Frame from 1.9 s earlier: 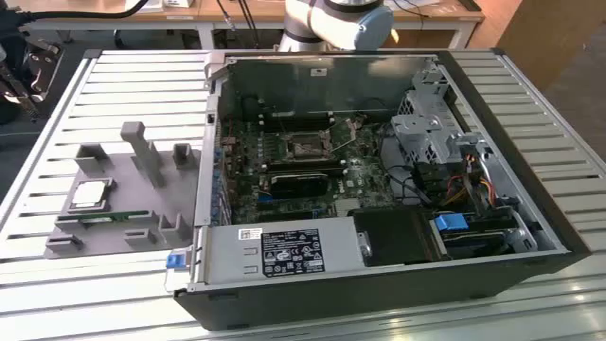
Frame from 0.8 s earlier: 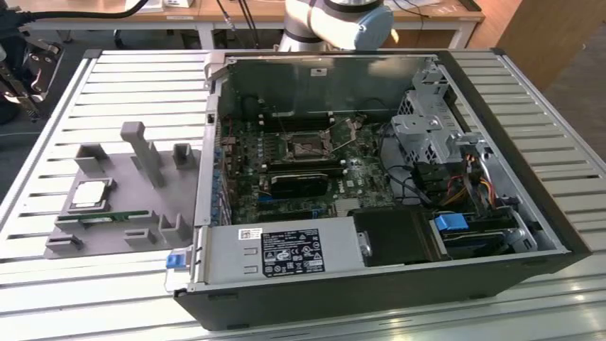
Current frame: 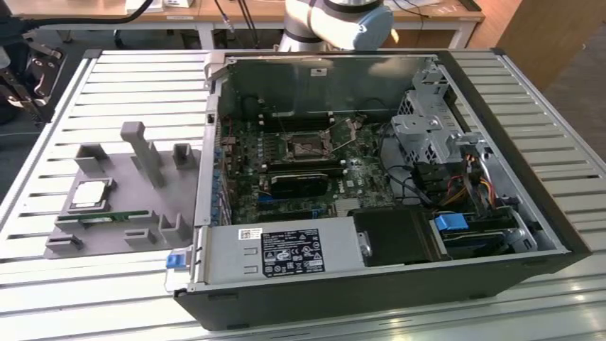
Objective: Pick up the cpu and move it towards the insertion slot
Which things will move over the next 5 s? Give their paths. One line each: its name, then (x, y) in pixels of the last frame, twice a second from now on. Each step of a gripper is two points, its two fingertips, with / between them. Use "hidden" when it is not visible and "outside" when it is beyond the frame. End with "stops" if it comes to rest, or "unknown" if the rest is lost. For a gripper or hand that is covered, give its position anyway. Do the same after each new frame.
gripper: (48, 117)/(48, 117) (50, 121)/(50, 121) (52, 124)/(52, 124) (56, 129)/(56, 129) (57, 133)/(57, 133) (58, 136)/(58, 136) (59, 139)/(59, 139) (60, 142)/(60, 142) (61, 145)/(61, 145) (63, 148)/(62, 148) (64, 151)/(64, 151)

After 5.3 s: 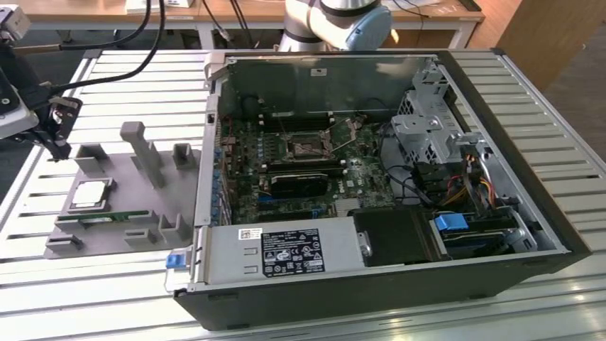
gripper: (66, 154)/(66, 154) (68, 158)/(68, 158) (71, 162)/(71, 162) (73, 166)/(73, 166) (75, 170)/(75, 170) (77, 175)/(77, 175) (79, 180)/(79, 180) (82, 183)/(82, 183) (85, 187)/(85, 187) (87, 190)/(87, 190) (90, 193)/(90, 193)

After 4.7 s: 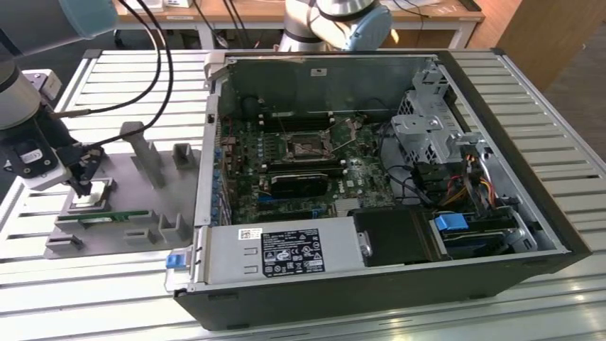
gripper: (88, 191)/(88, 191) (90, 193)/(89, 193) (90, 193)/(89, 193) (94, 192)/(84, 193) (101, 191)/(76, 193) (105, 190)/(70, 193) (106, 190)/(71, 193) (107, 191)/(73, 194) stops

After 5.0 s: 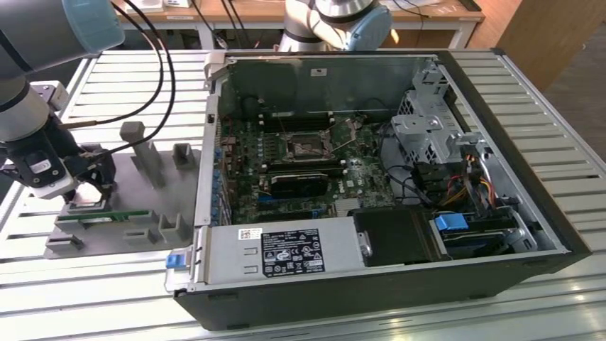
silver square CPU: (89, 193) (89, 193) (87, 191) (83, 188) (78, 182) (72, 175) (67, 170) (62, 164) (56, 158) (51, 152) (44, 146)
gripper: (109, 194)/(75, 197) (106, 195)/(79, 197) (106, 194)/(78, 196) (102, 190)/(74, 192) (97, 184)/(68, 186) (92, 177)/(62, 180) (88, 172)/(58, 175) (83, 166)/(52, 168) (78, 160)/(46, 162) (74, 154)/(41, 157) (68, 147)/(34, 149)

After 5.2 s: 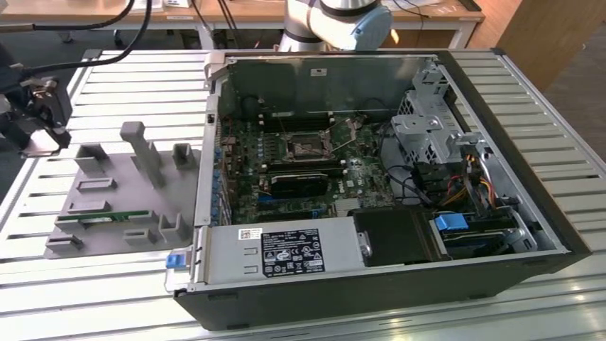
silver square CPU: (42, 143) (35, 136) (28, 128) (19, 117) (10, 106) (4, 98) (0, 93) (14, 92) (28, 92) (42, 91) (58, 91)
gripper: (66, 144)/(31, 146) (61, 138)/(26, 140) (54, 129)/(17, 131) (46, 119)/(8, 121) (37, 107)/outside (28, 96)/outside (25, 93)/outside (31, 92)/outside (46, 92)/(5, 94) (63, 92)/(23, 94) (84, 91)/(44, 93)

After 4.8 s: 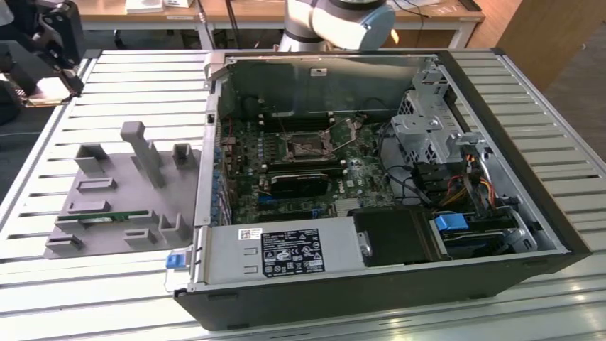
silver square CPU: (50, 91) (70, 90) (91, 90) (112, 89) (131, 89) (151, 88) (170, 88) (189, 87) (208, 87) (226, 86) (244, 86)
gripper: (75, 91)/(35, 93) (95, 91)/(55, 93) (115, 90)/(76, 92) (135, 90)/(96, 92) (154, 89)/(116, 91) (173, 89)/(135, 90) (192, 88)/(155, 90) (210, 88)/(174, 89) (229, 87)/(192, 89) (247, 87)/(211, 88) (264, 87)/(229, 88)

